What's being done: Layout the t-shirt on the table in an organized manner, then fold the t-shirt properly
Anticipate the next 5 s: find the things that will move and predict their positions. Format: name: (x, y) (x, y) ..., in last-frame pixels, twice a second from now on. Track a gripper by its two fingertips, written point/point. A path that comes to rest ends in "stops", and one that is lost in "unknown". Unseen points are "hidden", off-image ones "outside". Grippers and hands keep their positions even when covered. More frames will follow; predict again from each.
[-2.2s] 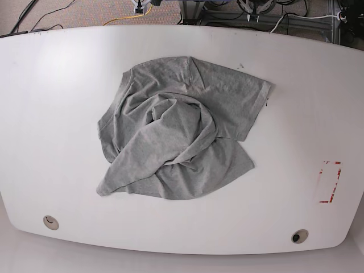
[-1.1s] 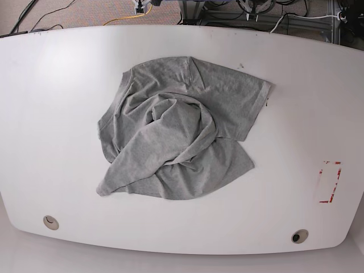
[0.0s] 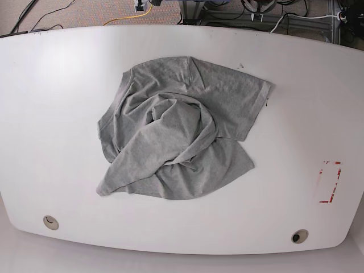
robot's left gripper: (258, 5)/(250, 4) (260, 7)/(252, 5) (262, 6)/(252, 4) (262, 4)/(251, 3) outside (255, 9)/(245, 7) (257, 3)/(248, 1) (257, 2)/(248, 1) (260, 1)/outside outside outside
robot's right gripper: outside outside outside outside outside (154, 3)/(152, 3) outside outside outside outside outside

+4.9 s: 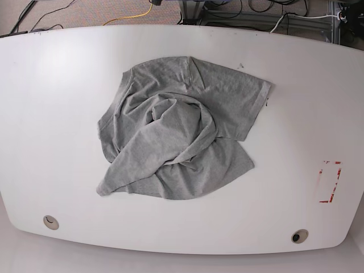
robot's left gripper: outside outside (284, 1)/outside (288, 16)/(275, 12) (290, 34)/(277, 30) (298, 55)/(270, 47) (300, 69)/(271, 61) (300, 76)/(271, 69) (301, 79)/(272, 72) (301, 82)/(272, 75) (310, 83)/(281, 77)
robot's right gripper: outside outside outside (128, 9)/(125, 9) (129, 39)/(120, 39) (133, 63)/(119, 63) (139, 80)/(122, 79) (139, 83)/(123, 79) (137, 77)/(127, 70) (148, 68)/(139, 60) (153, 68)/(145, 60)

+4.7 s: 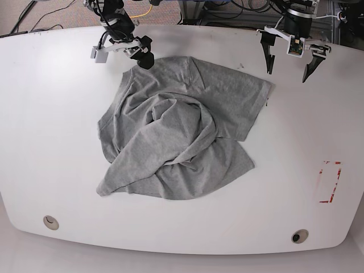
grey t-shirt: (176, 129) (176, 129) (176, 129) (177, 130) (177, 131) (176, 130) (172, 125) (164, 122) (158, 119) stops
robot's left gripper: (302, 82)/(273, 75) (313, 83)/(283, 77) (315, 83)/(286, 78) (315, 83)/(286, 78) (317, 84)/(288, 79) (319, 95)/(290, 91) (318, 110)/(287, 106) (312, 122)/(282, 118) (300, 140)/(270, 135) (275, 142)/(246, 137) (270, 136)/(240, 133)
robot's right gripper: (148, 69)/(139, 61) (153, 69)/(145, 61) (155, 78)/(148, 70) (159, 86)/(152, 78) (160, 90)/(153, 84) (157, 84)/(156, 84) (138, 72)/(137, 72) (113, 76)/(112, 75) (91, 95)/(91, 95) (91, 100)/(90, 100) (91, 102)/(90, 102)

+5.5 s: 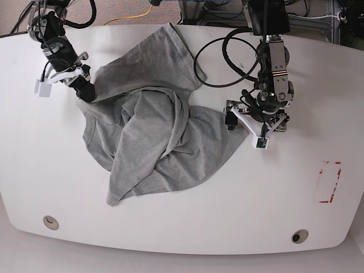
grey t-shirt: (156, 118) (156, 118) (156, 118) (155, 120) (154, 122) (153, 126) (155, 136) (162, 153) (167, 173) (174, 172) (184, 155)
robot's left gripper: (260, 135)/(231, 131) (256, 136)/(228, 133) (238, 139)/(210, 134) (230, 136)/(218, 134) (227, 138)/(226, 138) (246, 157)/(245, 157) (264, 179)/(263, 179) (278, 212)/(277, 211) (296, 220)/(295, 220) (314, 184)/(313, 184) (318, 149)/(317, 149)
robot's right gripper: (91, 102)/(90, 101) (91, 102)/(91, 101) (91, 101)/(91, 101) (91, 102)/(91, 101) (90, 103)/(89, 103) (78, 110)/(78, 110) (63, 131)/(63, 131) (37, 165)/(37, 165) (26, 196)/(26, 195) (26, 198)/(26, 197) (36, 174)/(36, 173)

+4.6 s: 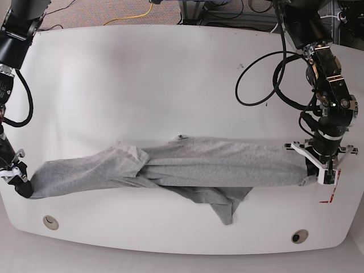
grey t-shirt: (177, 169) (185, 151) (197, 135) (201, 125) (205, 115) (209, 110) stops
robot's left gripper: (311, 176)/(311, 176) (318, 141)/(318, 141) (324, 107)/(324, 107) (327, 86)/(327, 85) (332, 83)/(331, 83) (345, 76)/(322, 69) (337, 123)/(313, 118) (297, 172)/(272, 172) (259, 183)/(238, 188) (265, 172)/(245, 180) (260, 175)/(241, 184)
robot's right gripper: (28, 196)/(27, 196) (37, 170)/(37, 170) (44, 142)/(44, 142) (49, 116)/(49, 115) (58, 104)/(57, 103) (60, 103)/(59, 102) (60, 106)/(59, 105) (61, 111)/(61, 110) (61, 111)/(61, 111) (63, 114)/(63, 114) (63, 115)/(63, 115)

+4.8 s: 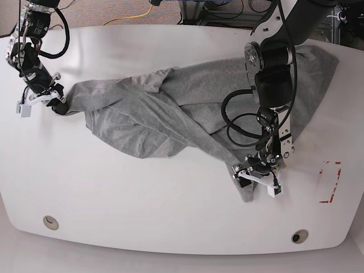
grey t-shirt: (210, 109) (210, 109) (210, 109) (210, 110) (209, 112) (209, 113) (203, 124) (194, 151) (176, 199) (157, 234) (152, 223)
robot's left gripper: (263, 176)/(244, 185) (256, 175)/(236, 182) (250, 176)/(230, 182) (243, 176)/(223, 183) (236, 177)/(226, 180) (231, 177)/(231, 177) (248, 189)/(248, 190) (281, 225)/(281, 225) outside outside outside
robot's right gripper: (63, 114)/(63, 114) (63, 116)/(62, 116) (63, 117)/(62, 116) (63, 117)/(62, 116) (63, 117)/(62, 116) (63, 117)/(62, 116) (60, 119)/(60, 119) (35, 159)/(34, 159) (16, 217)/(16, 216) outside (9, 240)/(9, 240)

